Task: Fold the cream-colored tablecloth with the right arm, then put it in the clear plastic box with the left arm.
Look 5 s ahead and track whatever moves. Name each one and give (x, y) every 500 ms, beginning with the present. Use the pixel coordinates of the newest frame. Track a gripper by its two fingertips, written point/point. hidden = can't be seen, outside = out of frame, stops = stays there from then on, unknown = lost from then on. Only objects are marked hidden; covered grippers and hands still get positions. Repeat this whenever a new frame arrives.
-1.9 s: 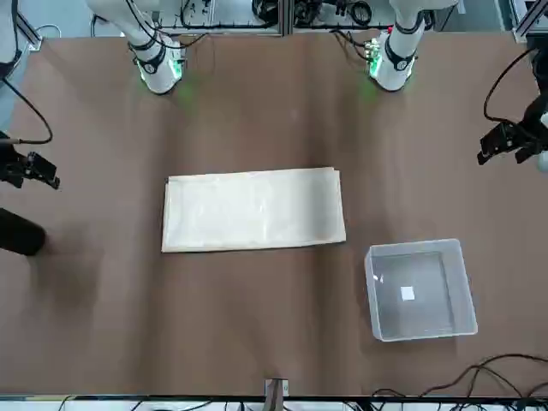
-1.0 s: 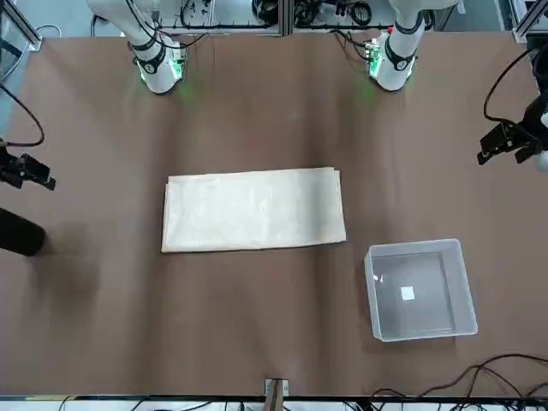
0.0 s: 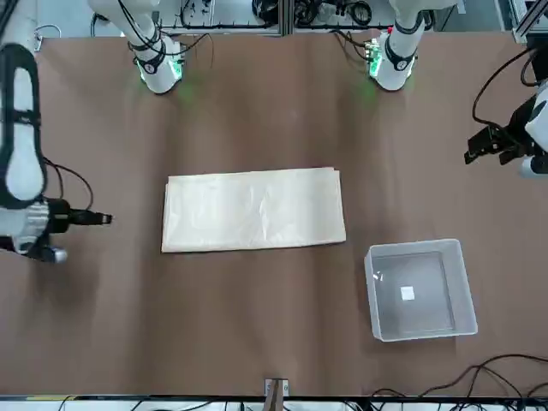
left gripper: (111, 222)/(111, 217) (136, 227)/(136, 222) (149, 228)/(149, 224) (158, 228)/(158, 223) (172, 224)/(173, 220) (173, 227)/(174, 223) (177, 228)/(179, 224) stops

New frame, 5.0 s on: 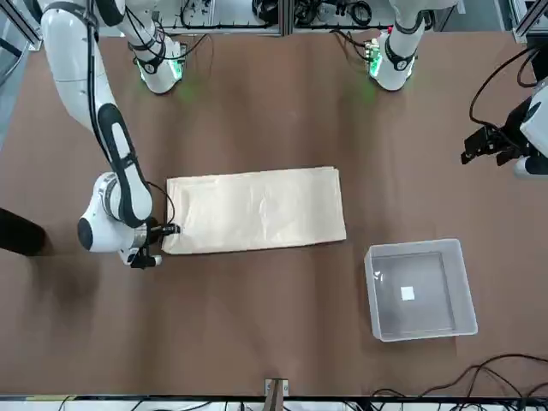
cream-colored tablecloth: (253, 211) (252, 213) (251, 211) (249, 209) (248, 207) (255, 205) (262, 203) (269, 201) (276, 201) (282, 202) (286, 204)
left gripper: (179, 230)/(180, 228) (174, 232)/(175, 229) (176, 222)/(177, 219) (178, 212)/(179, 209) (181, 202)/(181, 199) (197, 195)/(197, 193) (212, 189)/(213, 186) (226, 184)/(227, 181) (241, 186)/(242, 184) (255, 192)/(256, 189) (265, 197)/(266, 194)

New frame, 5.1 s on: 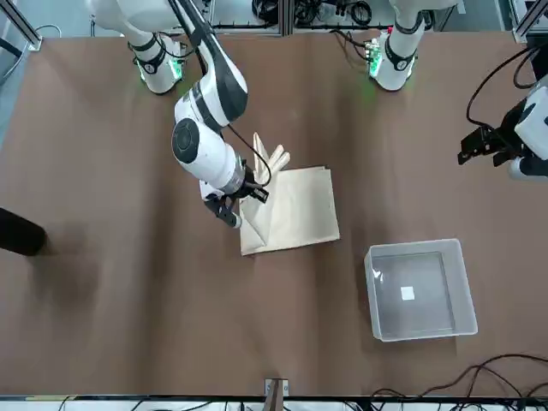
left gripper: (266, 199)/(267, 196) (269, 201)/(270, 199) (270, 200)/(271, 198) (274, 200)/(275, 198) (278, 201)/(279, 198) (279, 201)/(280, 198) (283, 198)/(284, 195) (291, 198)/(292, 195) (294, 200)/(295, 198) (298, 203)/(300, 200) (300, 202)/(302, 199)

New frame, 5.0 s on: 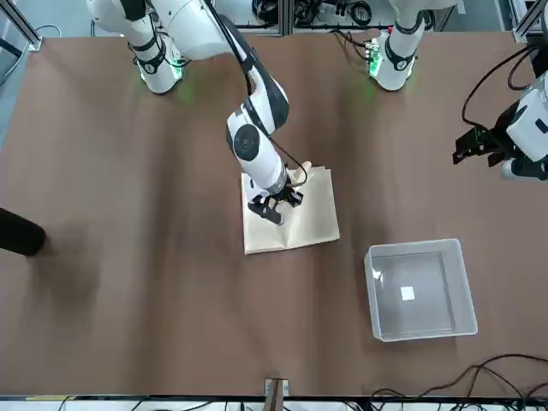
left gripper: (300, 202)/(302, 199) (300, 205)/(304, 198) (300, 206)/(305, 197) (301, 207)/(307, 196) (303, 208)/(309, 197) (307, 208)/(313, 196) (283, 224)/(287, 215) (258, 241)/(262, 233) (196, 259)/(202, 253) (111, 272)/(119, 266) (68, 266)/(74, 261)
right gripper: (455, 164)/(453, 156) (452, 164)/(450, 157) (443, 166)/(442, 158) (438, 166)/(438, 158) (436, 166)/(435, 158) (432, 165)/(432, 157) (409, 164)/(409, 156) (386, 162)/(386, 154) (366, 169)/(366, 161) (345, 184)/(345, 175) (338, 190)/(338, 182)

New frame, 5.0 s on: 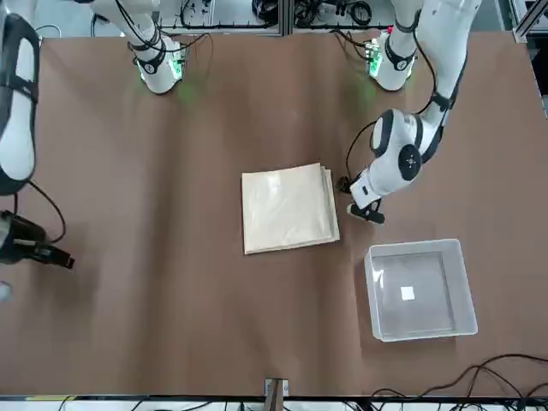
cream-colored tablecloth: (289, 209) (289, 209) (289, 209) (289, 209) (294, 207) (302, 204) (311, 202) (320, 199) (310, 200) stops
left gripper: (68, 266)/(74, 261) (34, 248)/(39, 241) (23, 201)/(27, 195) (34, 183)/(37, 177) (36, 176)/(39, 169) (33, 175)/(37, 168) (29, 175)/(33, 168) (21, 176)/(26, 169) (15, 177)/(20, 170) (23, 188)/(27, 181) (27, 190)/(32, 182)
right gripper: (338, 190)/(338, 182) (325, 201)/(324, 192) (319, 208)/(318, 199) (321, 208)/(320, 203) (327, 205)/(326, 201) (335, 200)/(334, 196) (342, 194)/(341, 190) (336, 187)/(335, 182) (302, 193)/(301, 189) (289, 208)/(289, 203) (284, 204)/(283, 194)

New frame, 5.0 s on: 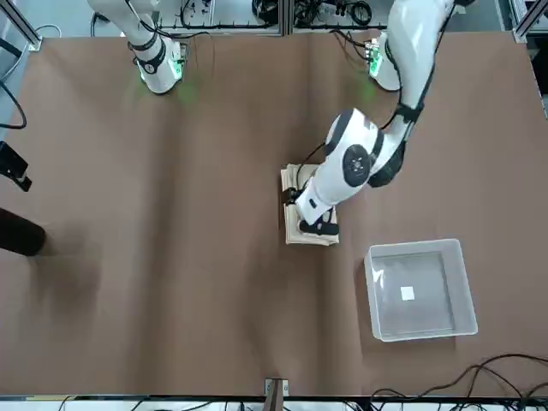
cream-colored tablecloth: (310, 205) (310, 205) (310, 205) (310, 205) (310, 205) (310, 205) (304, 205) (306, 205) (326, 204) (364, 206) (396, 218)
left gripper: (27, 190)/(32, 182) (29, 186)/(33, 178) (37, 178)/(41, 170) (38, 170)/(42, 163) stops
right gripper: (284, 204)/(283, 194) (317, 203)/(316, 192) (323, 208)/(323, 197) (324, 211)/(325, 200) (322, 212)/(324, 202) (316, 213)/(318, 205) (312, 215)/(313, 209) (316, 214)/(317, 209) (334, 213)/(335, 208) (370, 215)/(371, 211) (401, 225)/(402, 221)

